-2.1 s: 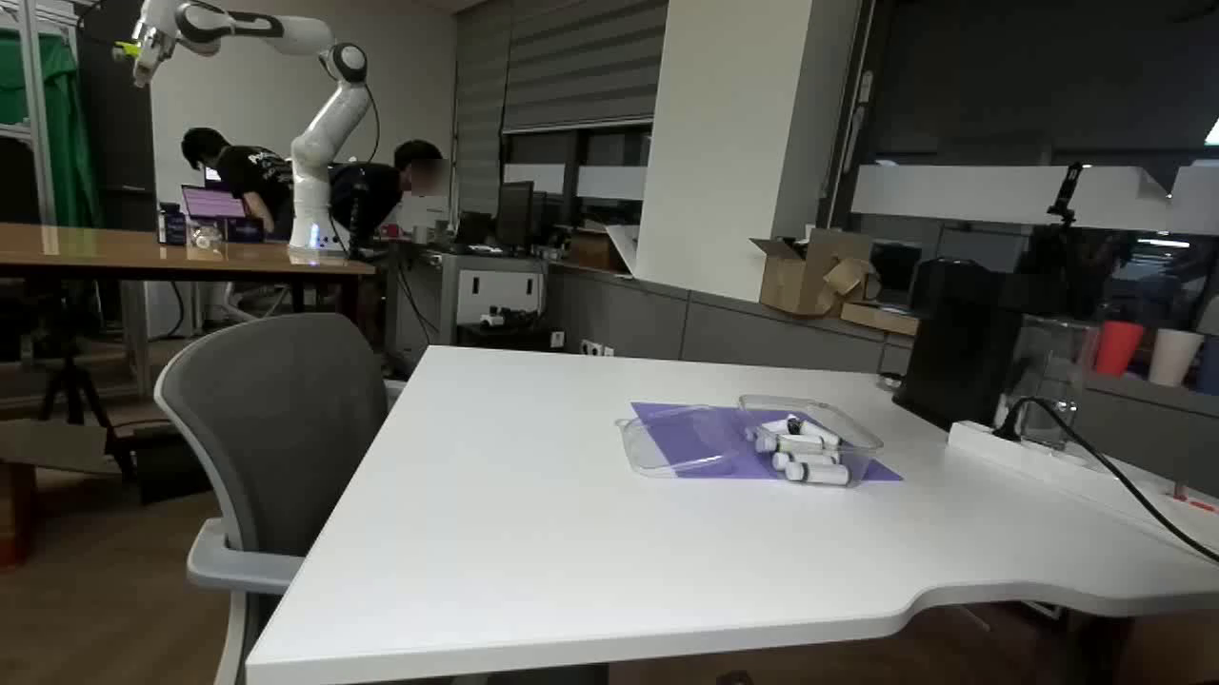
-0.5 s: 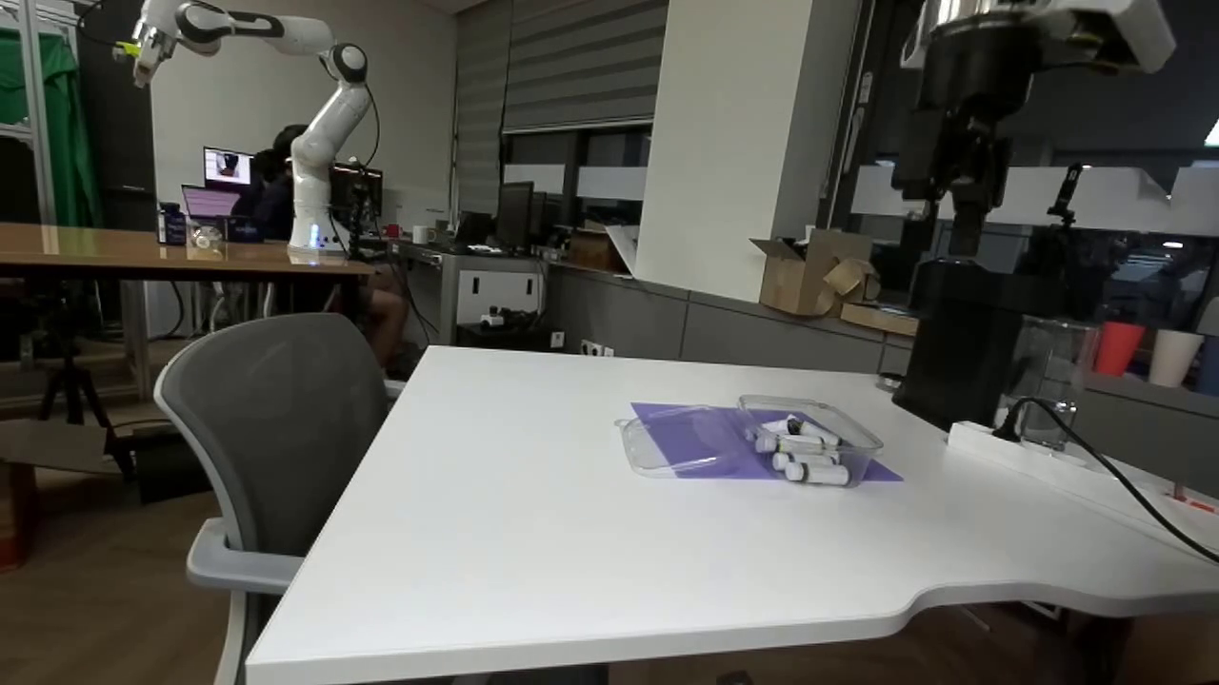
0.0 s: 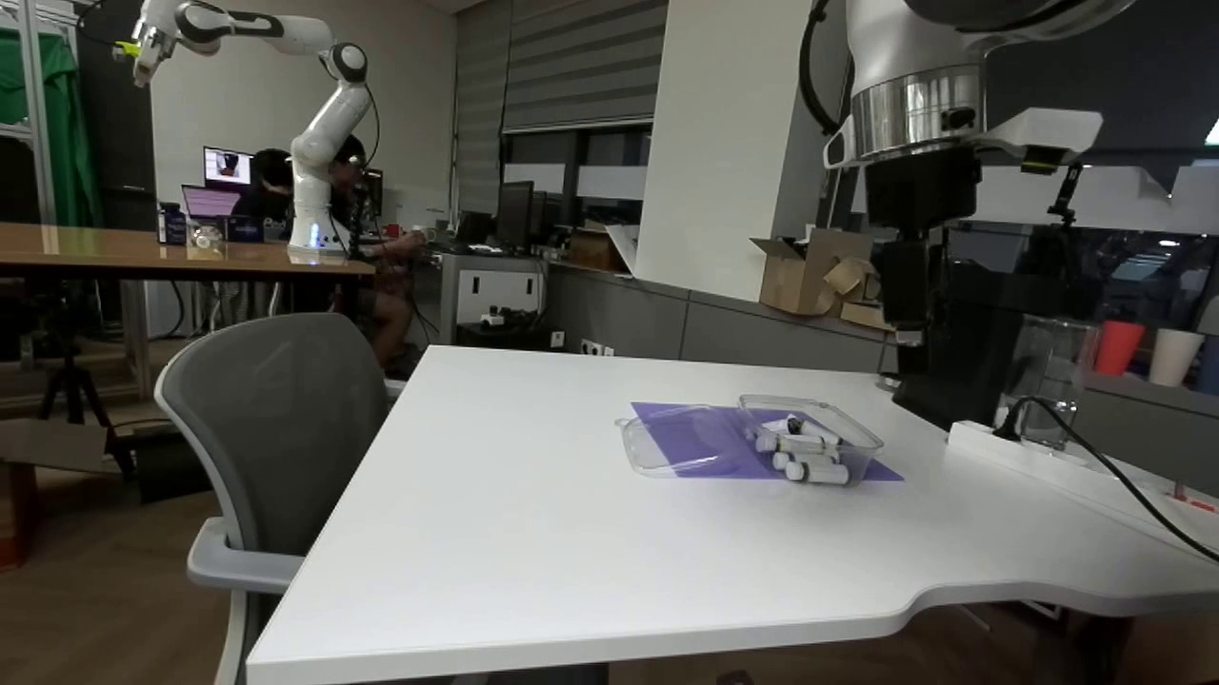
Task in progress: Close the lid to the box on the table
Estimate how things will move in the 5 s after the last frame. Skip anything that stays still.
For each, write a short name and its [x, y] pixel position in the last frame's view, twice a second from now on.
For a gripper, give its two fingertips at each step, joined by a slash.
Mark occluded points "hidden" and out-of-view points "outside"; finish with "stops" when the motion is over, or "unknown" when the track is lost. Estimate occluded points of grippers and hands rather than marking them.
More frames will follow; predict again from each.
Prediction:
gripper: [928, 344]/[913, 370] [926, 344]/[912, 370] [909, 337]/[910, 374] [832, 362]/[870, 418] [764, 351]/[806, 410] [763, 352]/[806, 411] [742, 382]/[797, 442] [681, 411]/[733, 473] [685, 422]/[728, 478] [683, 425]/[726, 482] [679, 408]/[719, 466]

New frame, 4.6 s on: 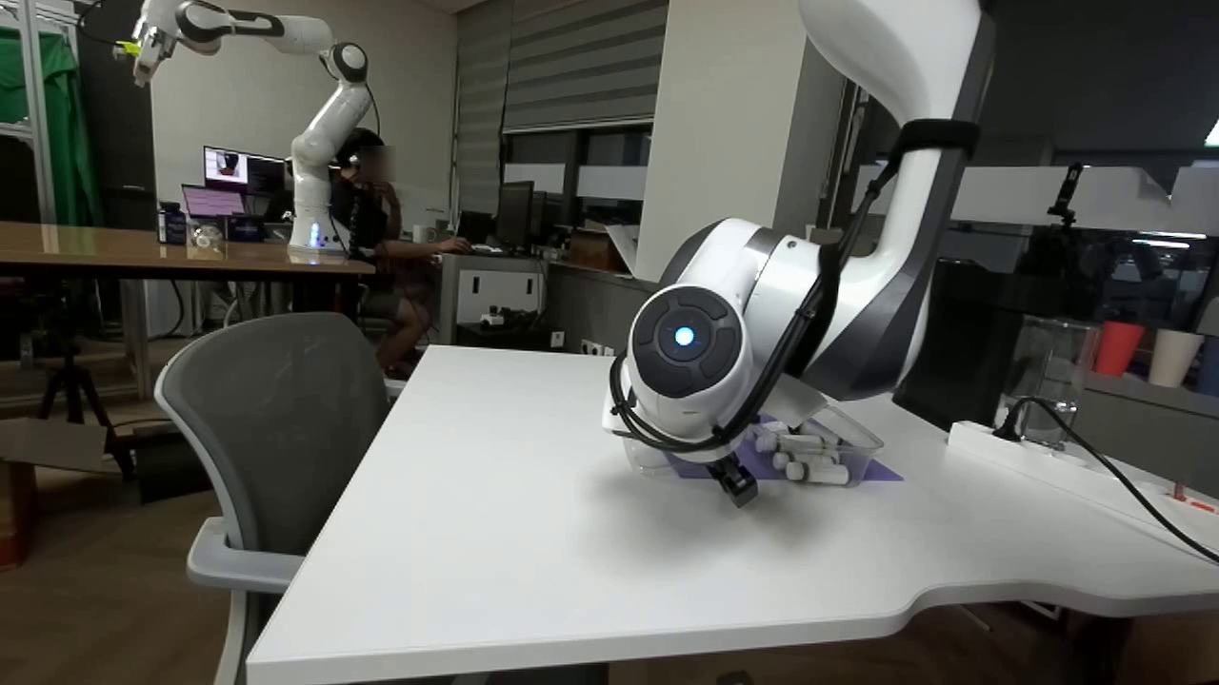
gripper: [683, 425]/[726, 482] [677, 405]/[715, 463] [662, 405]/[693, 466] [638, 395]/[666, 458] [621, 389]/[648, 452] [617, 380]/[645, 440] [620, 355]/[650, 413] [632, 336]/[665, 391] [644, 313]/[678, 366] [678, 291]/[714, 342] [738, 279]/[780, 328]

